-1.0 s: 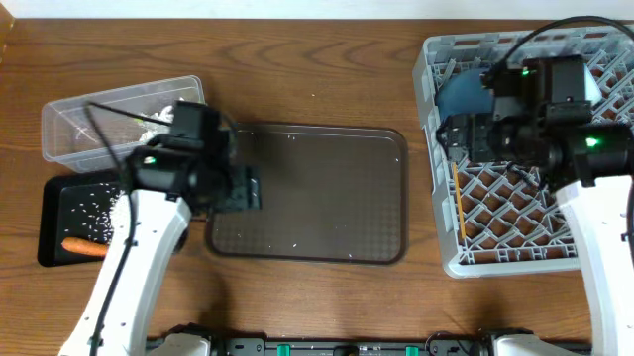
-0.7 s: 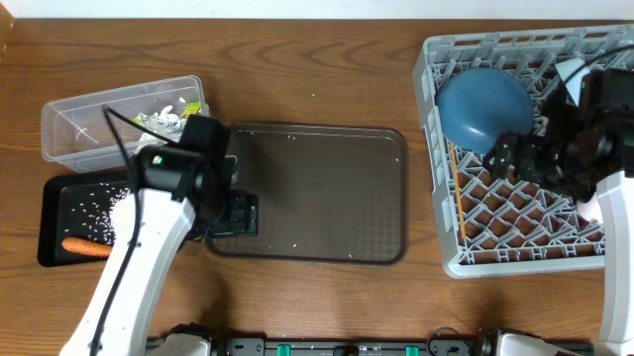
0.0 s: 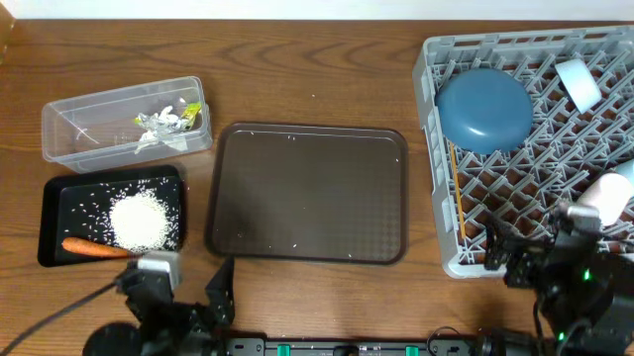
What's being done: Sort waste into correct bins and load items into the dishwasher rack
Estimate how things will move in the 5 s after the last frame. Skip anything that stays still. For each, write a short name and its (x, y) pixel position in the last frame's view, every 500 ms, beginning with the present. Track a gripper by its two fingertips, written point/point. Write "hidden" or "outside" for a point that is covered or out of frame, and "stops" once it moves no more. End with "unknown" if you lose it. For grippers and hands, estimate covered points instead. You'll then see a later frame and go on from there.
robot's left gripper: (174, 253)/(231, 260) (172, 256)/(229, 264) (172, 256)/(229, 264) (172, 256)/(229, 264) (172, 256)/(229, 264) (172, 256)/(229, 264) (173, 258)/(230, 265) (162, 247)/(217, 243) (178, 205)/(228, 201) stops
robot's right gripper: (490, 220)/(549, 224) (481, 249)/(538, 255) (482, 245)/(540, 250) (473, 204)/(533, 197) (462, 204)/(517, 199) stops

